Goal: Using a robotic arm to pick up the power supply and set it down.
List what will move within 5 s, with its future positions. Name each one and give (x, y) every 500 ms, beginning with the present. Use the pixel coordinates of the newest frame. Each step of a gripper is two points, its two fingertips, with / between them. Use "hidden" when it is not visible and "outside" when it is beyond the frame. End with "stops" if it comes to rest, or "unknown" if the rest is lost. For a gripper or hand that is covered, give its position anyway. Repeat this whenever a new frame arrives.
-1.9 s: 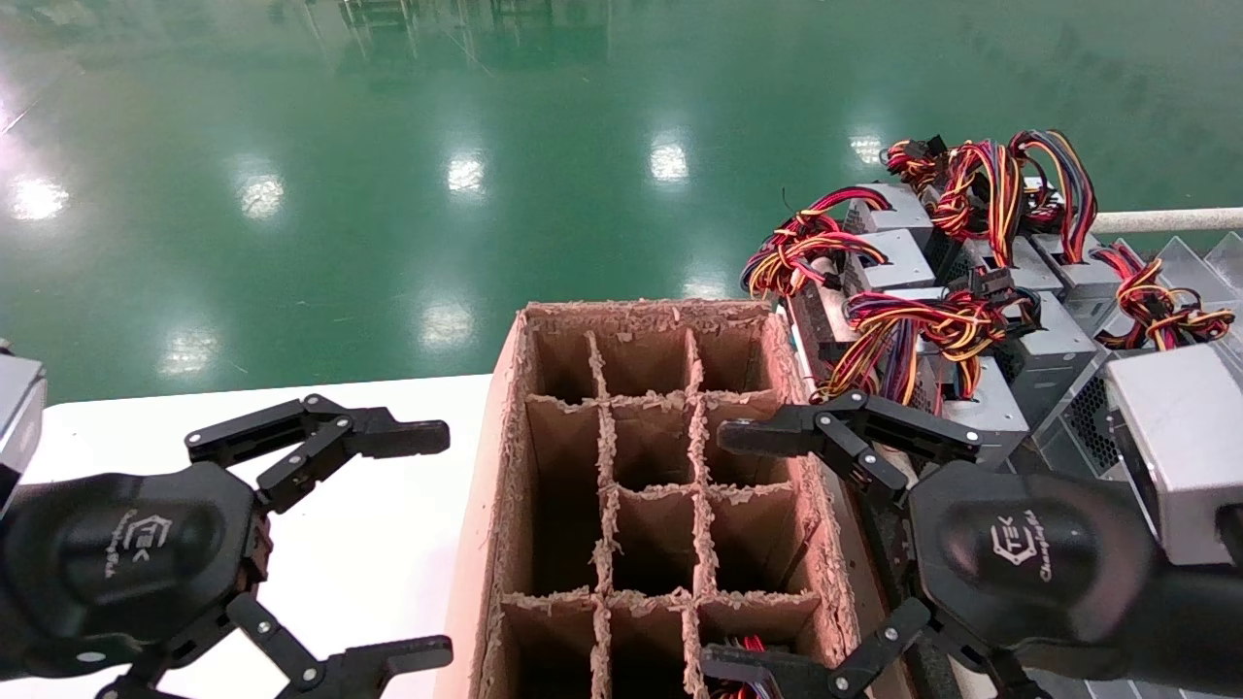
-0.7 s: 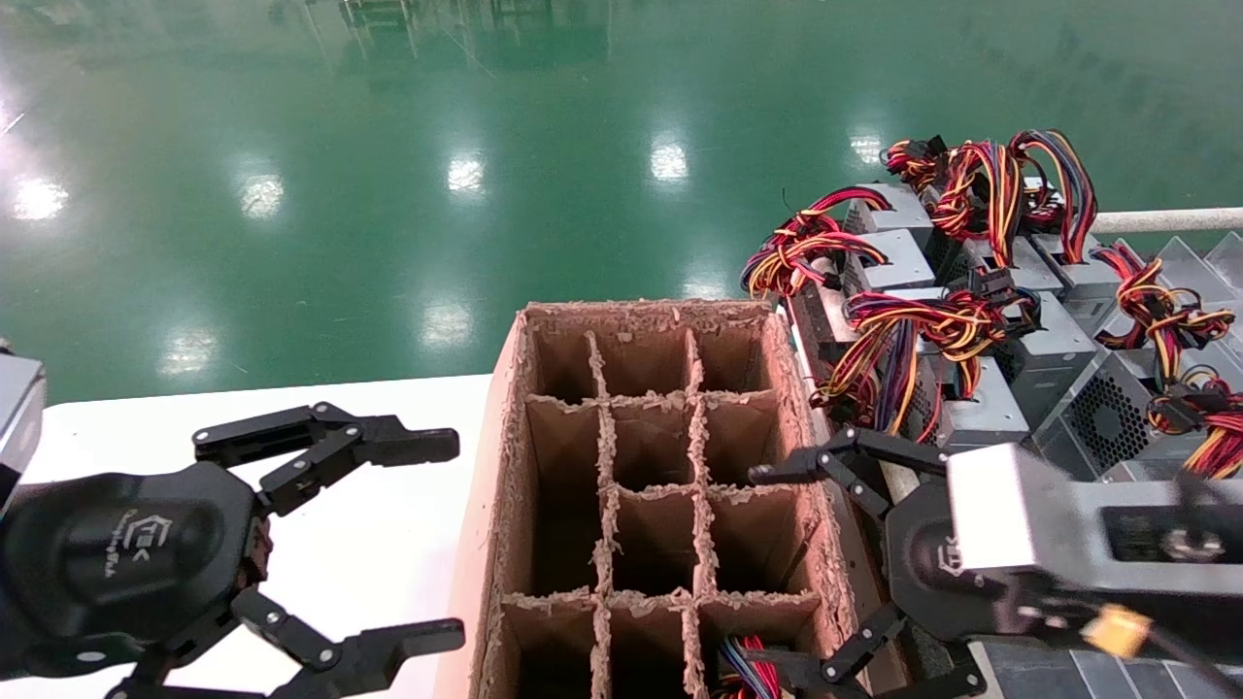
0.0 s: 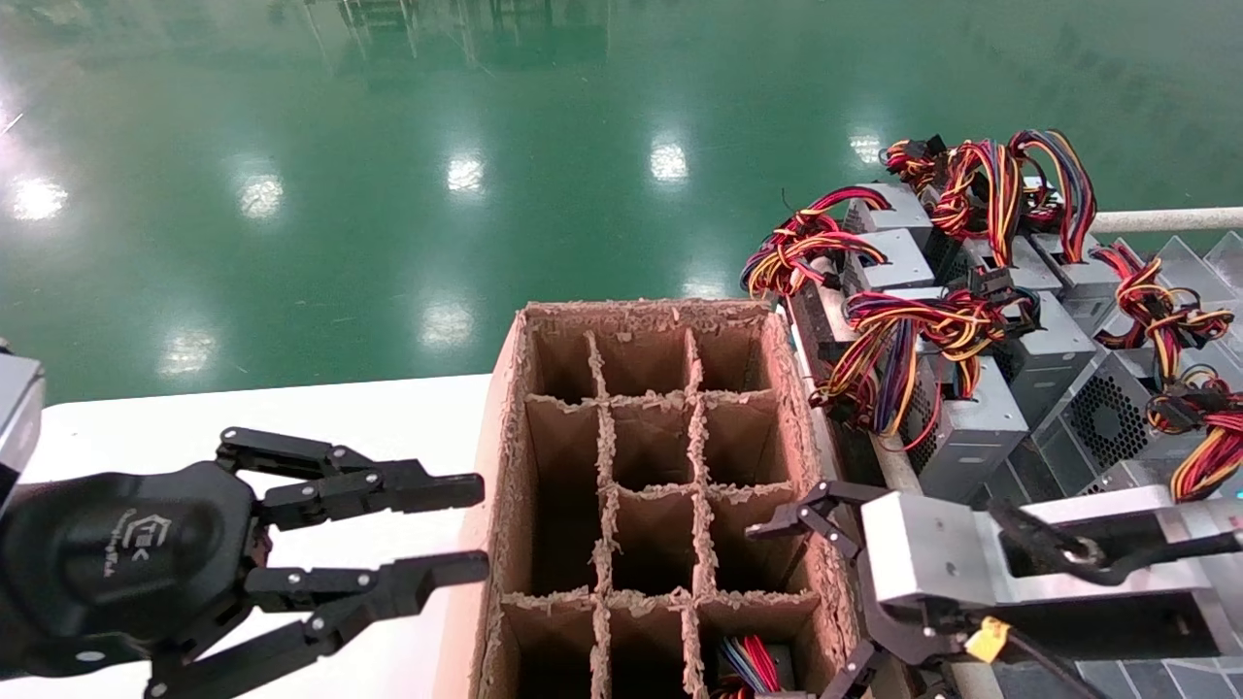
robot's left gripper: (420, 558)/(419, 476) (426, 526)/(426, 503) stops
robot's right gripper: (746, 622)/(744, 501) (746, 629)/(744, 509) (757, 644)/(753, 526) (754, 661)/(739, 544) (756, 660)/(736, 547) (751, 658)/(733, 566) (744, 629)/(735, 583) (744, 591)/(741, 575) stops

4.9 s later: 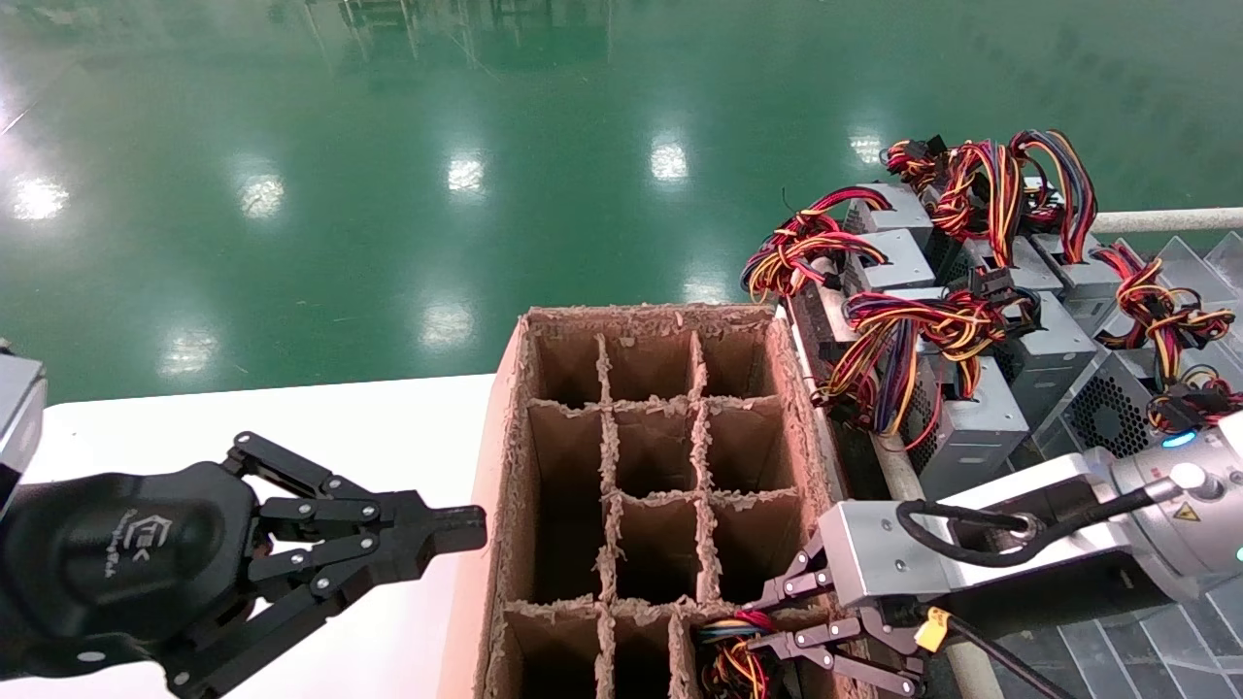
grey power supply with coloured cables: (750, 687) (752, 687) (756, 683) (763, 668) (765, 656) (767, 636) (778, 574) (791, 530) (823, 491) (922, 461) (1042, 526)
cardboard box with dividers: (666, 546) (668, 548) (671, 542) (672, 528) (671, 520) (669, 512) (664, 495) stops
robot's right gripper: (750, 591)/(747, 569) (751, 585)/(749, 575) (753, 574)/(752, 566) (756, 548)/(755, 541) (747, 553)/(747, 547) (758, 498)/(757, 492) (774, 411)/(773, 404) (818, 329)/(817, 321) (935, 231)/(936, 221) (1148, 132)/(1151, 120) outside

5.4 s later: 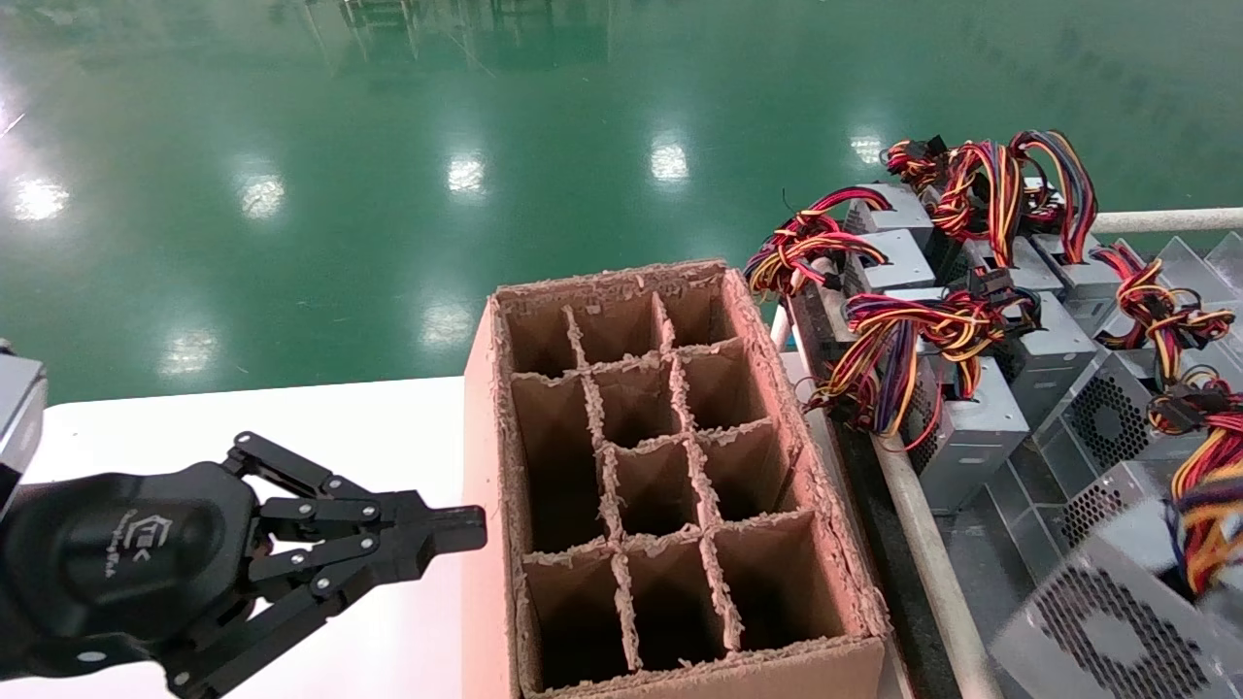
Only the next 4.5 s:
grey power supply with coloured cables: (1130, 621) (1124, 605) (1078, 546) (1043, 520) (1031, 522) (1031, 529) (1027, 540) stops
robot's right gripper: outside outside outside outside (1211, 319)/(1214, 312) (1206, 357)/(1210, 351) (1221, 345)/(1227, 334) (1197, 333)/(1225, 278) (1023, 393)/(1054, 281) (884, 459)/(905, 316)

